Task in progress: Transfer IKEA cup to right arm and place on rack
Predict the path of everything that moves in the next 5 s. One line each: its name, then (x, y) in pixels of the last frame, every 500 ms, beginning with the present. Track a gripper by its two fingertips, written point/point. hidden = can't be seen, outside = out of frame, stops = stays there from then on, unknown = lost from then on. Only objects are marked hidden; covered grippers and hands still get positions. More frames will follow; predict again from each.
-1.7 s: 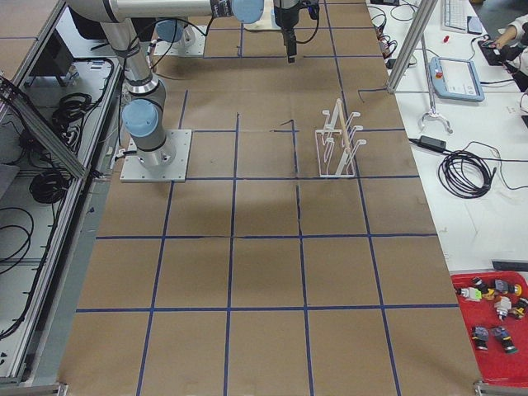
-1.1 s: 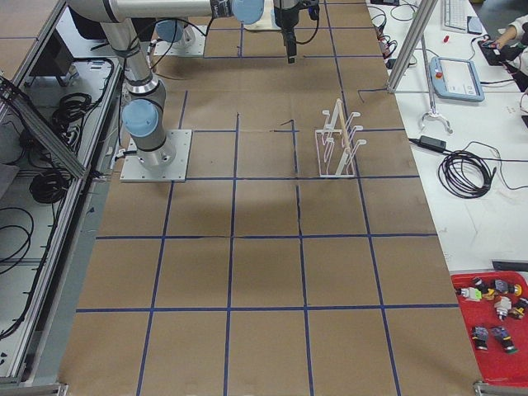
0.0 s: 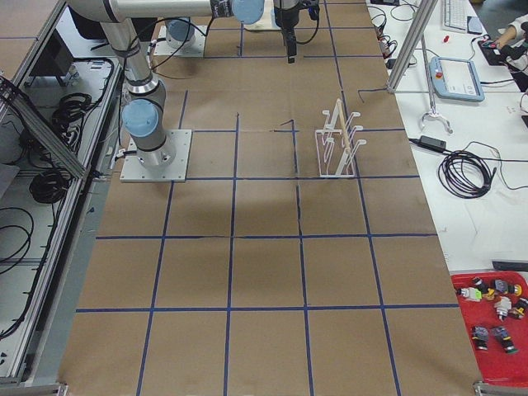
robot's left gripper: outside outside (279, 2)/(279, 11) (280, 11)/(279, 20) (279, 15)/(279, 22) (280, 17)/(280, 18) (283, 7)/(283, 7) outside outside outside outside
robot's right gripper: (288, 47)/(291, 63) (288, 46)/(292, 63) (291, 47)/(294, 64) (296, 39)/(296, 59) (295, 35)/(290, 58) (293, 34)/(286, 58) (293, 30)/(287, 54) (293, 30)/(287, 54) (293, 30)/(287, 54) (294, 26)/(286, 50) (290, 24)/(281, 48)

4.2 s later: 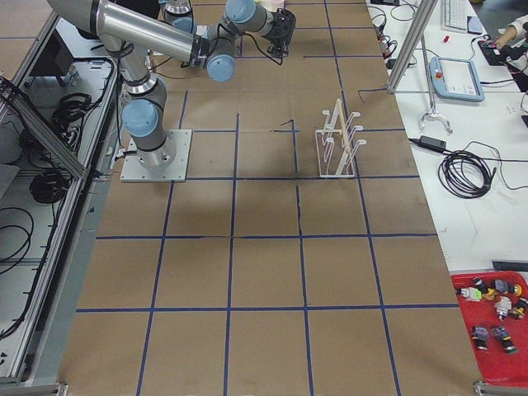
light blue cup: hidden hidden hidden (323, 24) (320, 26) (314, 30) (308, 34) stops
robot's left gripper: outside outside (322, 3)/(322, 3) (319, 22)/(319, 22) (305, 30)/(304, 30) (300, 30)/(299, 30) stops
robot's right gripper: (294, 28)/(287, 52) (292, 25)/(284, 50) (287, 22)/(278, 44) (289, 20)/(279, 42) (300, 22)/(291, 44) (312, 28)/(302, 50) (314, 34)/(301, 53) (315, 30)/(303, 49) (319, 29)/(307, 47) stops

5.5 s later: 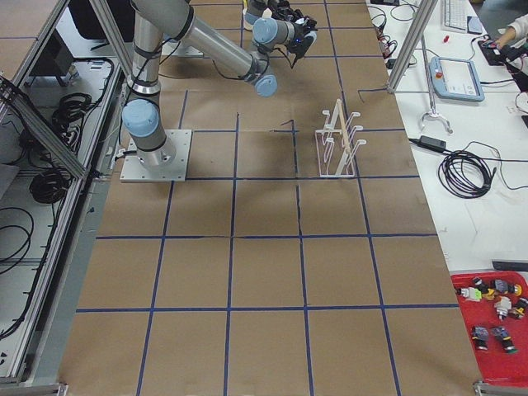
light blue cup: (309, 35) (320, 42) (331, 49) (343, 56) (355, 74) (365, 92) (365, 102) (356, 111) (355, 118) (354, 123) (354, 123)
robot's left gripper: (305, 29)/(296, 30) (310, 22)/(295, 25) (314, 16)/(303, 20) (328, 9)/(325, 14) outside/(331, 6) outside outside outside outside outside (251, 4)/(250, 13)
robot's right gripper: (317, 31)/(308, 44) (320, 30)/(312, 43) (333, 35)/(326, 50) (350, 52)/(350, 69) (366, 70)/(371, 83) (375, 86)/(380, 97) (370, 99)/(375, 110) (363, 105)/(368, 116) (364, 97)/(370, 113) (363, 88)/(370, 105) (351, 69)/(356, 87)

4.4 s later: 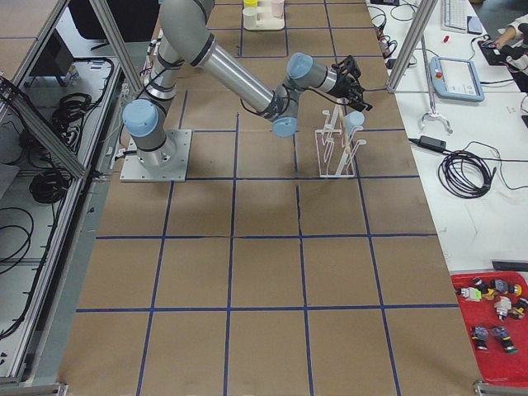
robot's left gripper: outside (251, 0)/(251, 9) (250, 12)/(250, 21) (250, 15)/(249, 22) (249, 17)/(249, 19) (262, 8)/(262, 8) outside outside outside outside (324, 3)/(324, 3)
robot's right gripper: (364, 92)/(371, 108) (355, 74)/(360, 91) (339, 55)/(342, 74) (335, 43)/(332, 65) (333, 39)/(326, 61) (333, 39)/(326, 61) (329, 37)/(322, 59) (322, 41)/(314, 63) (317, 44)/(308, 66) stops

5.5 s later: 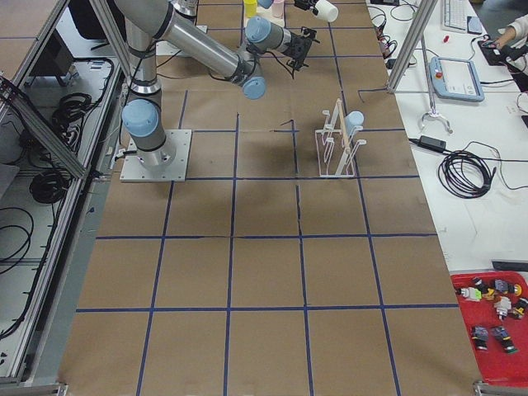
cream white cup: (326, 11) (320, 17) (316, 22) (317, 28) stops
robot's left gripper: (321, 13)/(320, 13) (314, 18)/(313, 19) (309, 28)/(309, 28) (309, 30)/(309, 30) (310, 31)/(309, 31) (310, 31)/(309, 31) (310, 31)/(309, 31) (310, 31)/(309, 31) (310, 32)/(309, 32) (318, 27)/(310, 29) (320, 22)/(306, 26)
robot's right gripper: (319, 44)/(309, 65) (329, 41)/(318, 62) (328, 29)/(318, 51) (325, 24)/(315, 46) (325, 24)/(315, 45) (322, 25)/(312, 45) (323, 23)/(313, 43) (325, 24)/(315, 42) stops

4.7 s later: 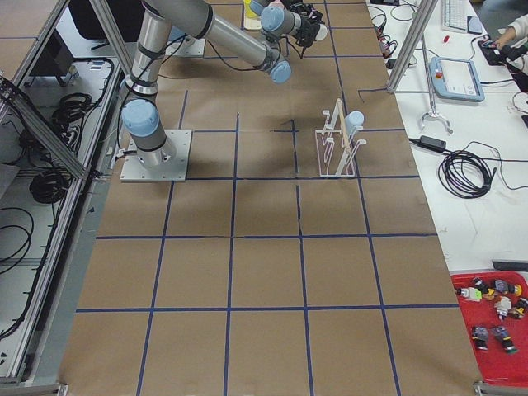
cream white cup: (318, 31) (317, 31) (320, 33) (329, 38) (339, 43) (351, 59) (365, 88) (375, 113) (370, 127) (365, 139) (360, 149)
robot's left gripper: (320, 25)/(309, 28) (320, 21)/(306, 24) (316, 16)/(304, 20) (322, 10)/(310, 13) outside/(328, 2) outside outside outside stops
robot's right gripper: (324, 25)/(316, 39) (324, 25)/(316, 39) (326, 26)/(318, 41) (336, 34)/(328, 49) (347, 37)/(341, 54) (353, 45)/(353, 63) (369, 73)/(376, 86) (379, 107)/(388, 119) (373, 124)/(381, 137) (366, 129)/(373, 142) (364, 124)/(373, 143)

